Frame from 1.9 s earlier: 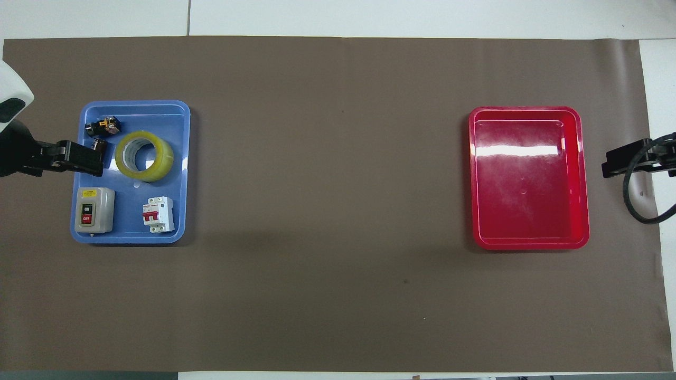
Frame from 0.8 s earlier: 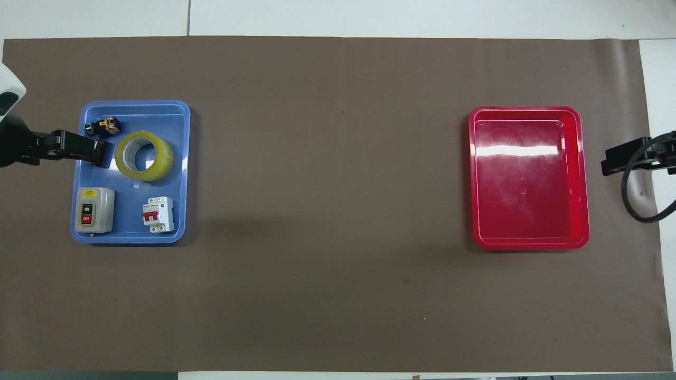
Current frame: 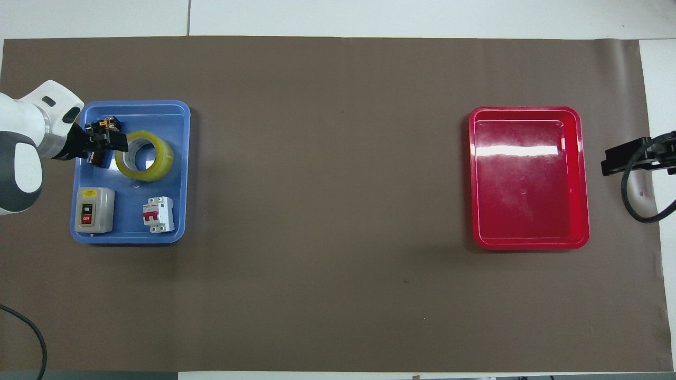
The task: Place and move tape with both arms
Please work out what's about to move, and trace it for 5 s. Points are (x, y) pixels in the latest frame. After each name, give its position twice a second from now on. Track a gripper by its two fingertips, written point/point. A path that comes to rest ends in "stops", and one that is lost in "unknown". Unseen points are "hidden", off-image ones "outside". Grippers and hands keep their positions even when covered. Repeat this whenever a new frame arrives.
yellow tape roll: (145, 156) (145, 156) (144, 157) (149, 141) (232, 151) (312, 166) (317, 173) stops
robot's left gripper: (121, 145)/(82, 151) (123, 151)/(95, 158) (127, 160)/(110, 164) (126, 148)/(118, 151) (241, 146)/(233, 151) (301, 175)/(294, 179) (286, 154)/(262, 170) (132, 150)/(81, 164) (109, 173)/(54, 182) stops
robot's right gripper: (670, 166)/(608, 168) (670, 166)/(608, 168) (670, 166)/(608, 168) (670, 166)/(608, 168) (670, 166)/(608, 168) (670, 166)/(608, 168) (670, 166)/(608, 168) (621, 160)/(562, 167) (424, 156)/(379, 161) (366, 167)/(328, 169) (361, 170)/(328, 172)

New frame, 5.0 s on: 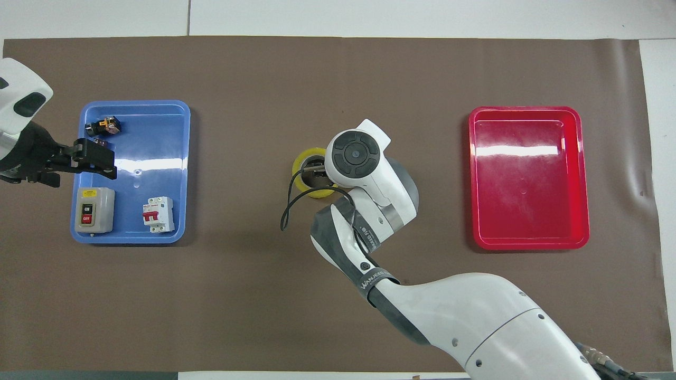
yellow tape roll: (317, 173) (325, 176) (378, 149) (469, 169) (532, 185) (527, 188) stops
robot's left gripper: (110, 172)/(57, 180) (107, 172)/(53, 181) (108, 172)/(54, 181) (106, 171)/(51, 179) (101, 170)/(45, 179) (101, 170)/(44, 179) stops
robot's right gripper: (361, 170)/(328, 172) (351, 176)/(343, 177) (413, 148)/(403, 150) (536, 155)/(527, 159) (551, 178)/(544, 181) (546, 179)/(539, 182) (561, 169)/(535, 180) (623, 157)/(569, 162) outside/(632, 166) outside/(618, 170) outside/(613, 171)

